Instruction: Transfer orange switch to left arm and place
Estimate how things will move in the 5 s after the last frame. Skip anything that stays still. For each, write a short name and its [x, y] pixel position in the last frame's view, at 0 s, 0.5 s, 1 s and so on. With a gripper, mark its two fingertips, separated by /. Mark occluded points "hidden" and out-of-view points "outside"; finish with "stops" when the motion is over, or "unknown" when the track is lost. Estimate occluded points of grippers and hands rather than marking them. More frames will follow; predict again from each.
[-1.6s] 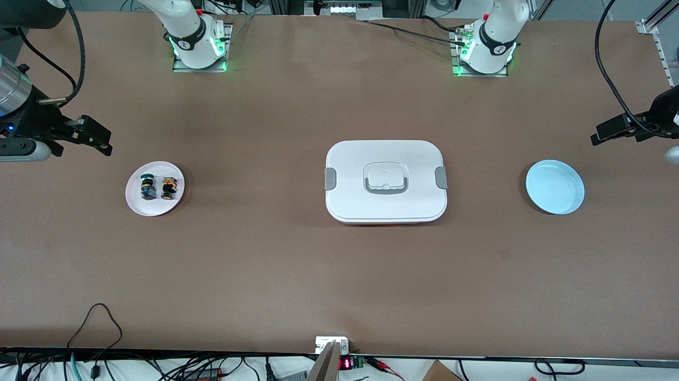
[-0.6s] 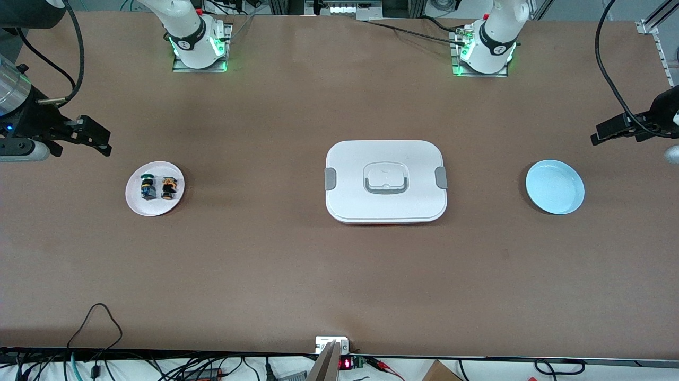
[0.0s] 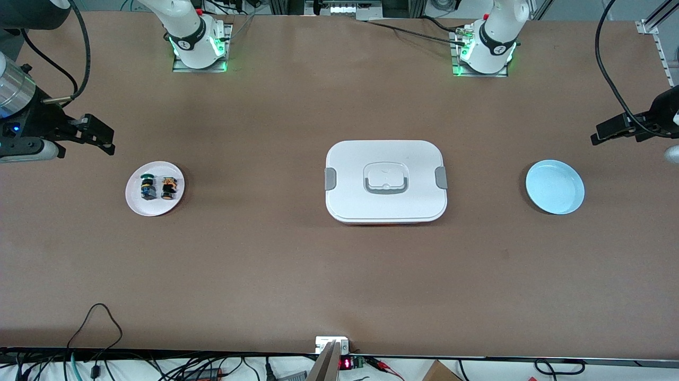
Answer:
robot's right gripper: [66, 154]/[111, 152] [62, 156]/[108, 149] [83, 167]/[124, 147] [121, 187]/[147, 158] [143, 203]/[156, 173] [152, 206]/[160, 179] [160, 202]/[167, 176] [163, 202]/[167, 175] [165, 200]/[170, 175] [166, 201]/[171, 176] [167, 200]/[170, 181]

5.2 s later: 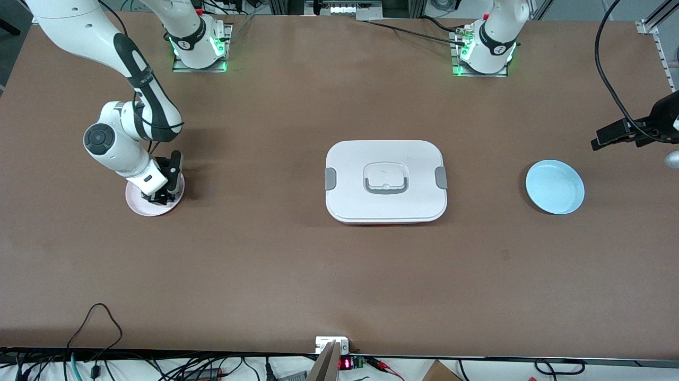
orange switch: [170, 187] [182, 184] [231, 170] [306, 147] [362, 122] [395, 119] [411, 122] [418, 123] stops
robot's left gripper: [594, 146]/[634, 143] [593, 146]/[633, 144] [589, 146]/[629, 144] [564, 146]/[596, 146] [513, 140]/[528, 142] [488, 129]/[484, 133] [473, 116]/[458, 122] [434, 128]/[419, 128] [420, 123]/[407, 121] [417, 114]/[408, 112] [423, 113]/[416, 111]
robot's right gripper: [169, 200]/[172, 181] [174, 201]/[177, 182] [234, 187]/[238, 165] [305, 162]/[310, 137] [364, 136]/[369, 107] [400, 132]/[407, 100] [414, 139]/[421, 107] [420, 136]/[428, 104] stops

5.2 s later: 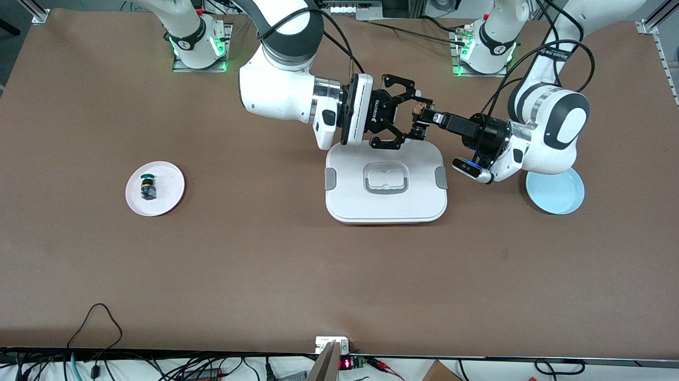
orange switch: [420, 123] [427, 124] [436, 121] [462, 141] [496, 159] [537, 177] [563, 195] [558, 192] [555, 189] stops
robot's left gripper: [423, 113]/[416, 111] [428, 116]/[421, 114] [434, 111]/[432, 113] [457, 132]/[463, 136] [493, 149]/[501, 157] [540, 168]/[548, 180] [576, 186]/[580, 199] [561, 185]/[564, 196] [559, 183]/[561, 195] [559, 174]/[563, 193] [576, 160]/[584, 189]
robot's right gripper: [423, 136]/[431, 103] [413, 147]/[424, 104] [337, 167]/[351, 121] [238, 166]/[249, 124] [156, 162]/[182, 133] [114, 146]/[153, 133] [83, 145]/[126, 135] [79, 150]/[123, 141] [84, 157]/[127, 149] stops

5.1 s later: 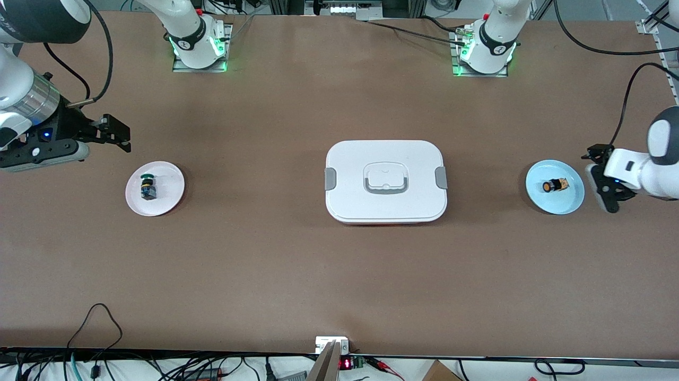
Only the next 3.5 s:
robot's left gripper: [584, 158]/[596, 186] [585, 153]/[612, 175] [567, 145]/[607, 155] [570, 145]/[611, 148] [568, 143]/[608, 139] stops

